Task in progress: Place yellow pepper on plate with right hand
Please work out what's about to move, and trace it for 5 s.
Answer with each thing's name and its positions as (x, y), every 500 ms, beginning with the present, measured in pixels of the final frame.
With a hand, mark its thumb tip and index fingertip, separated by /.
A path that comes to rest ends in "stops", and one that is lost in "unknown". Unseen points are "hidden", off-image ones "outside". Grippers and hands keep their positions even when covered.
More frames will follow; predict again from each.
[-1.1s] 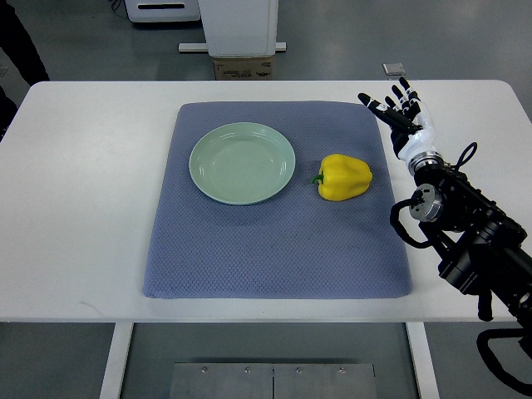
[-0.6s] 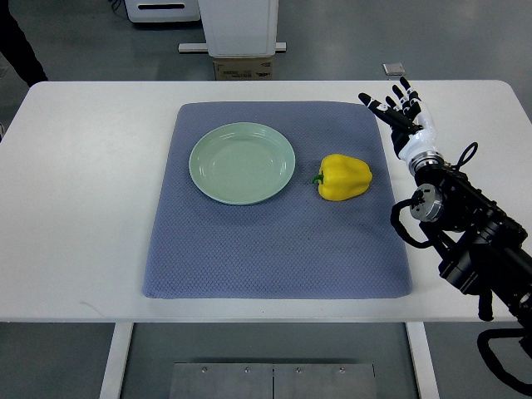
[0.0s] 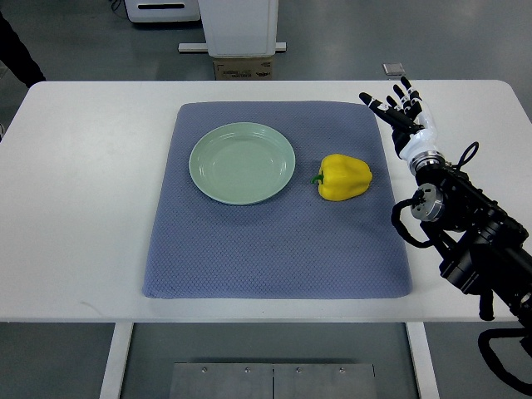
yellow bell pepper: (343, 177) (343, 177) (343, 177) (343, 177) (343, 177) (343, 177) (343, 177) (342, 177) (338, 178) (328, 153) (274, 131)
right robot hand: (361, 95)/(403, 78) (364, 91)/(406, 74) (366, 92)/(409, 74) (359, 101)/(397, 72) (340, 132)/(362, 67) (328, 172)/(329, 97) (332, 195)/(324, 123) (328, 200)/(319, 134) (325, 198)/(316, 157) (314, 173)/(308, 131) (259, 153)/(252, 107)

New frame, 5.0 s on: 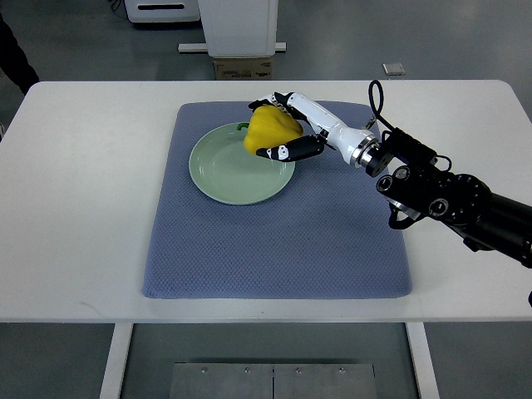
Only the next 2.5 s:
yellow bell pepper: (272, 130) (254, 137) (259, 148) (259, 156) (249, 153) (249, 153)
right robot hand: (257, 152)/(249, 106) (239, 159)/(231, 114) (243, 170)/(236, 126) (247, 177)/(242, 128) (255, 165)/(259, 90) (285, 125)/(310, 59)

